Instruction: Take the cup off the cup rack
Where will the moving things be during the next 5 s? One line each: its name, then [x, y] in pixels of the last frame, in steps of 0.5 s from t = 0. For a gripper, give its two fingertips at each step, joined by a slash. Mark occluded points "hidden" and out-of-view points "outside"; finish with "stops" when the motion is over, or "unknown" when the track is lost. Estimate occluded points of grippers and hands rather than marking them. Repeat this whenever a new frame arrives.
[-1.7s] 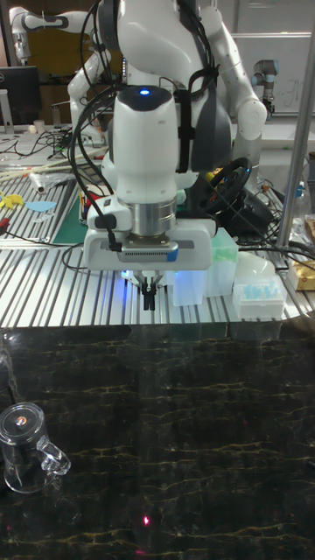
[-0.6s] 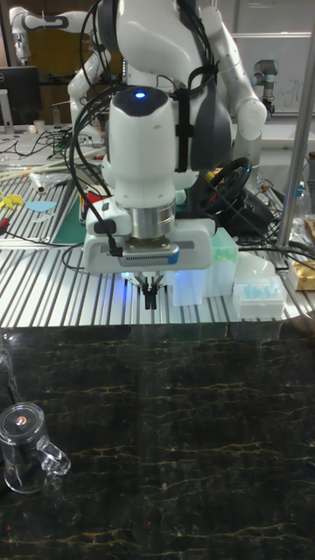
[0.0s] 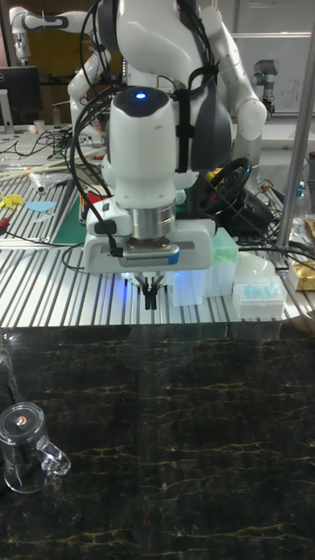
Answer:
robot gripper: [148, 309]/[154, 309] [148, 309]/[154, 309] [148, 309]/[154, 309] [148, 309]/[154, 309] [148, 310]/[154, 310] [148, 311]/[154, 311] [146, 312]/[153, 312] [139, 317]/[146, 317] [132, 322]/[139, 322] [130, 327]/[136, 327] [130, 332]/[136, 333]

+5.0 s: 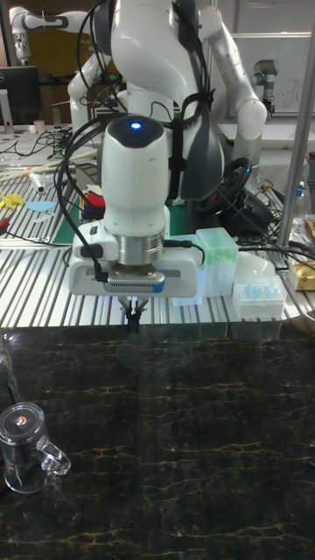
robot gripper: [130, 332]/[136, 333] [129, 332]/[136, 333] [129, 332]/[135, 333] [128, 332]/[134, 333] [109, 345]/[116, 346] [98, 353]/[104, 354] [80, 364]/[87, 366] [71, 370]/[78, 372] [69, 372]/[75, 374] [66, 374]/[73, 376] [62, 376]/[69, 378]

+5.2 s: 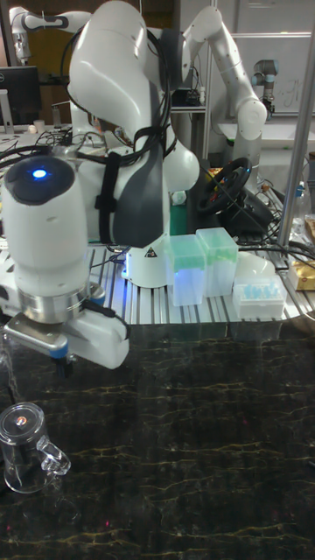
robot gripper: [61, 377]/[67, 379] [51, 381]/[57, 384] [40, 386]/[47, 388] [32, 391]/[39, 393] [20, 404]/[27, 406] [13, 412]/[20, 415] [15, 416]/[22, 418] [11, 417]/[18, 420] [10, 417]/[16, 420] [12, 417]/[19, 420] [12, 417]/[21, 420]

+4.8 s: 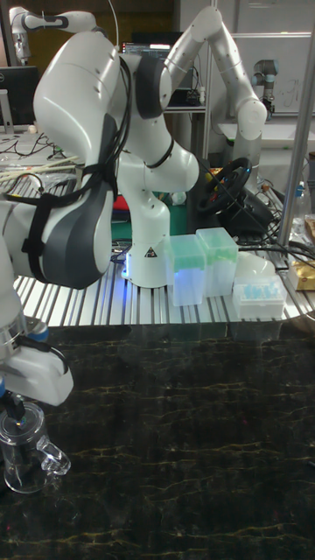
robot gripper: [13, 417]/[20, 420] [10, 416]/[23, 421] [8, 415]/[26, 422] [5, 414]/[29, 423] [2, 411]/[37, 426] [2, 410]/[45, 429] [5, 411]/[51, 430] [4, 415]/[50, 434] [3, 417]/[50, 437] [1, 418]/[45, 438] [0, 419]/[42, 438]

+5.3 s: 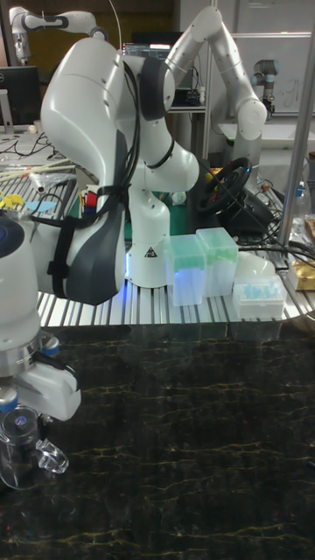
clear plastic cup with handle: [26, 447] [27, 448] [29, 449] [29, 450] [28, 449] [27, 449] [27, 448] [26, 443] [26, 434] [26, 425] [30, 411]
robot gripper: [0, 419]/[42, 438] [0, 419]/[43, 439] [0, 420]/[45, 440] [1, 420]/[46, 440] [1, 421]/[45, 440] [2, 422]/[44, 440] [3, 421]/[43, 438] [3, 415]/[43, 433] [3, 406]/[43, 423] [2, 396]/[44, 414] [6, 383]/[49, 400]

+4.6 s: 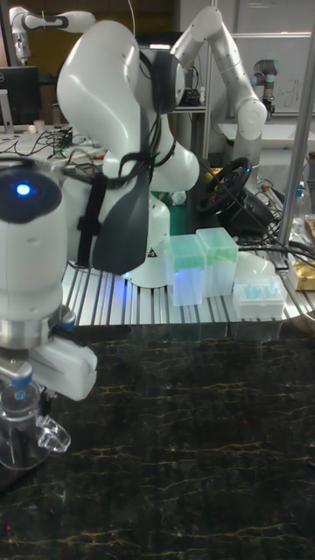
clear plastic cup with handle: [26, 425] [31, 408] [37, 392] [47, 385] [64, 380] [80, 388] [101, 397] [114, 405] [116, 416] [118, 426] [119, 433]
robot gripper: [2, 396]/[44, 414] [7, 379]/[51, 397] [12, 362]/[57, 380] [21, 355]/[68, 373] [36, 349]/[83, 367] [53, 358]/[99, 375] [74, 368]/[119, 385] [88, 377]/[131, 393] [91, 387]/[133, 404] [93, 398]/[136, 415] [95, 405]/[136, 422]

